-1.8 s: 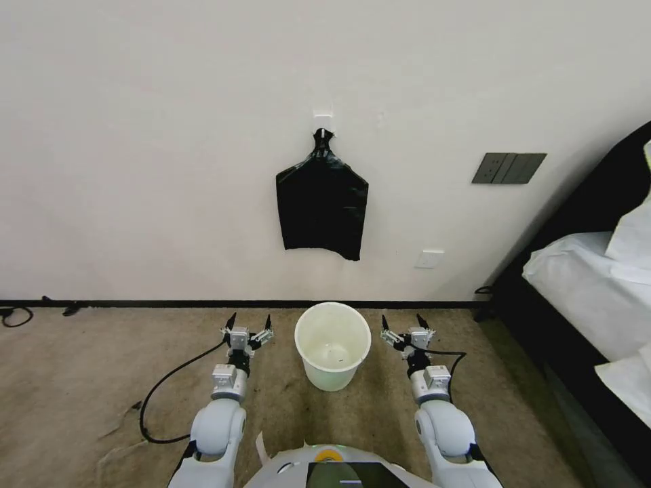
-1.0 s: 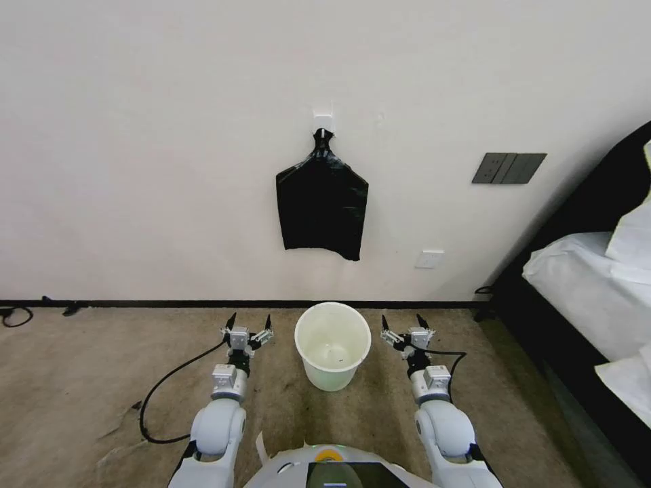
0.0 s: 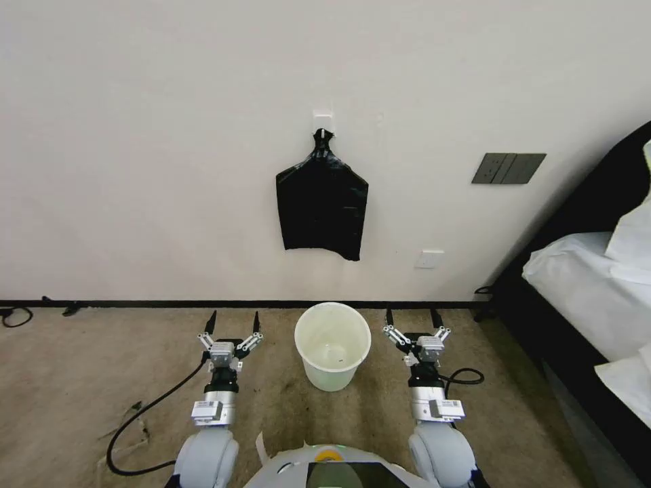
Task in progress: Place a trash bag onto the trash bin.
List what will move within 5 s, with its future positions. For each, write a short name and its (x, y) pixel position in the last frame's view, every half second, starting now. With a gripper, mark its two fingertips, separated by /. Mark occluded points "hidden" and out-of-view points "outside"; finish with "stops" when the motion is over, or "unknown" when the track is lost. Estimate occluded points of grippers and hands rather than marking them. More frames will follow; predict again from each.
robot's left gripper: (216, 311)/(257, 312) (207, 309)/(248, 310) (193, 315)/(236, 314) (193, 315)/(236, 314) (189, 313)/(234, 312) (186, 312)/(231, 310) (184, 309)/(229, 306) (185, 308)/(231, 305) (190, 306)/(235, 303) (195, 304)/(239, 303) (198, 301)/(243, 300)
robot's right gripper: (431, 305)/(389, 305) (381, 289)/(350, 288) (334, 238)/(313, 227) (325, 196)/(311, 172) (322, 163)/(311, 130) (325, 156)/(318, 135) (323, 149)/(322, 146) (326, 159)/(326, 159) (320, 202)/(320, 201) (324, 240)/(324, 240) (322, 276)/(321, 276)

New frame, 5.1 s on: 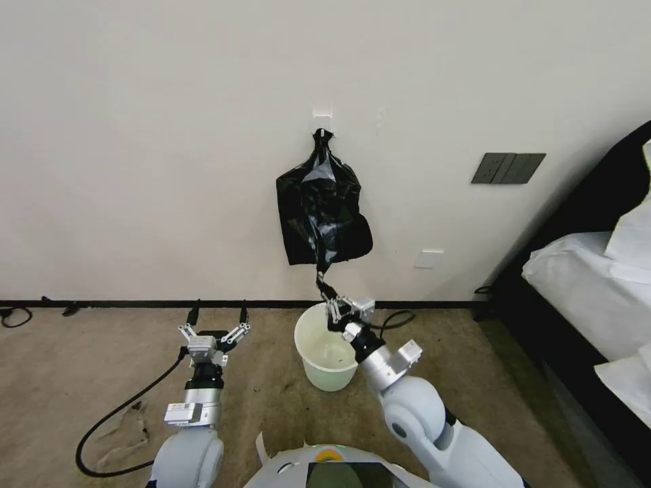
robot's left gripper: (199, 300)/(244, 300) (202, 300)/(247, 301) (210, 293)/(255, 296) (240, 247)/(283, 264) (274, 227)/(310, 245) (297, 217)/(330, 233) (314, 218)/(337, 229) (318, 223)/(332, 230) (311, 221)/(333, 232) (317, 222)/(328, 227) (321, 220)/(321, 220)
robot's right gripper: (320, 284)/(320, 284) (320, 300)/(320, 300) (322, 288)/(321, 288) (342, 253)/(342, 253) (341, 251)/(341, 251) (350, 247)/(350, 247) (353, 248)/(353, 248) (354, 247)/(354, 247) (355, 247)/(355, 247) (357, 246)/(356, 246) (361, 244)/(361, 244)

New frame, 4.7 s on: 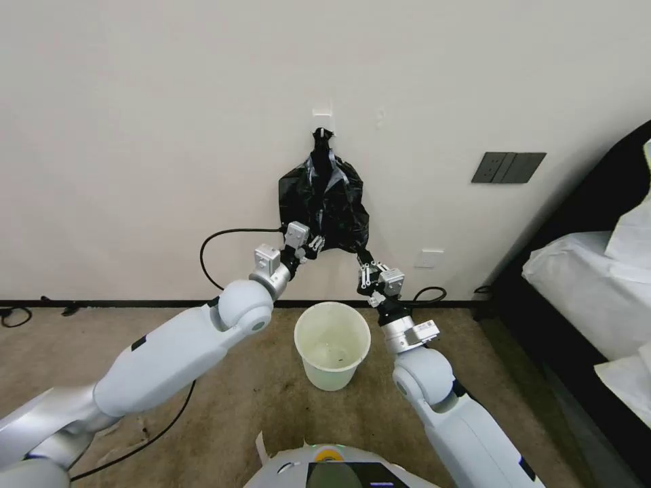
black plastic trash bag: (323, 204) (322, 207) (320, 209) (317, 210) (317, 210) (316, 210) (315, 210) (312, 211) (312, 209) stops
robot's left gripper: (317, 220)/(328, 224) (320, 217)/(320, 217) (310, 216)/(310, 216) (292, 212)/(292, 213) (289, 216)/(289, 216) (291, 214)/(291, 214) (292, 212)/(292, 212) (293, 211)/(293, 211) (292, 208)/(292, 208) stops
robot's right gripper: (359, 244)/(359, 244) (361, 245)/(361, 245) (374, 240)/(353, 246) (350, 216)/(314, 234) (320, 207)/(283, 224) (321, 208)/(286, 223) (333, 214)/(316, 222) (328, 216)/(315, 224) (335, 212)/(304, 234) (342, 216)/(325, 229) (337, 218)/(336, 219)

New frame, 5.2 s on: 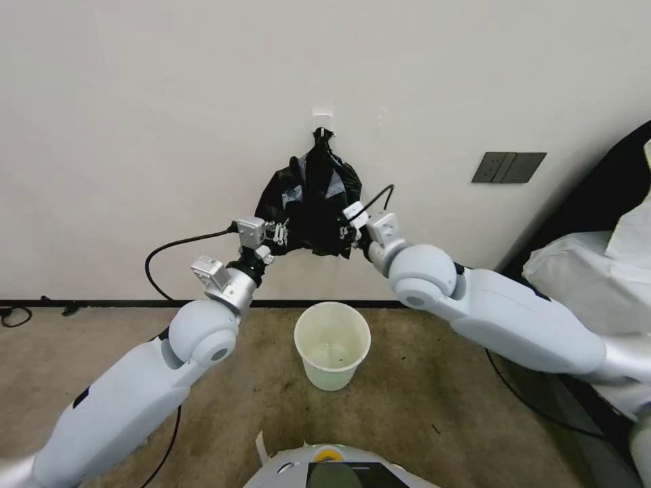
black plastic trash bag: (310, 207) (316, 216) (323, 236) (329, 277) (335, 296) (336, 308) (336, 320) (336, 333) (333, 349) (330, 354) (326, 352)
robot's left gripper: (290, 207)/(290, 207) (284, 221)/(284, 221) (285, 243)/(285, 243) (295, 245)/(295, 245) (312, 254)/(313, 254) (314, 277)/(314, 277) (315, 311)/(316, 311) (295, 339)/(295, 339) (281, 353)/(281, 353) stops
robot's right gripper: (338, 217)/(338, 217) (350, 225)/(350, 225) (360, 245)/(360, 245) (372, 247)/(371, 247) (386, 247)/(385, 247) (382, 269)/(382, 269) (384, 297)/(384, 297) (383, 336)/(383, 336) (379, 360)/(379, 360) (374, 362)/(374, 362) (371, 361)/(371, 361)

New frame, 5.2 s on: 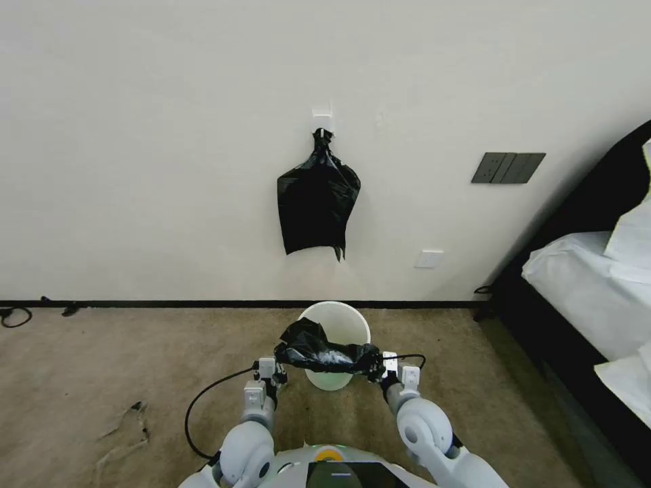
robot's left gripper: (278, 353)/(279, 353) (258, 360)/(277, 361) (245, 365)/(281, 369) (248, 354)/(284, 360) (247, 343)/(284, 351) (224, 344)/(266, 347) (218, 348)/(262, 351) (212, 357)/(257, 359) (208, 355)/(254, 356) (209, 352)/(255, 353) (212, 351)/(257, 352)
robot's right gripper: (372, 360)/(371, 360) (392, 368)/(373, 369) (402, 364)/(368, 372) (379, 347)/(353, 374) (378, 343)/(355, 378) (395, 284)/(366, 306) (371, 283)/(352, 303) (355, 295)/(342, 314) (345, 303)/(336, 316) (343, 308)/(341, 311) (347, 307)/(346, 308)

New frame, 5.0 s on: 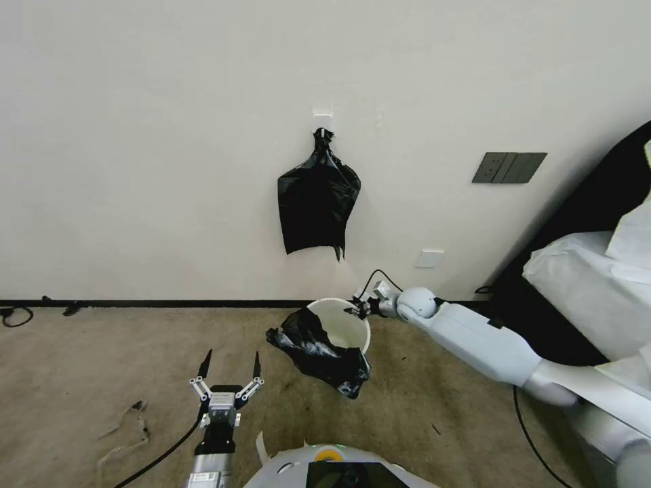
black plastic trash bag: (318, 353) (324, 353) (318, 347) (311, 337) (308, 344) stops
robot's right gripper: (347, 307)/(346, 308) (362, 311)/(360, 311) (368, 316)/(367, 316) (369, 328)/(368, 327) (363, 336)/(362, 336) (366, 343)/(357, 340) (391, 331)/(365, 328) (345, 317)/(314, 335) (312, 326)/(284, 351) (306, 331)/(285, 352) (308, 329)/(302, 335)

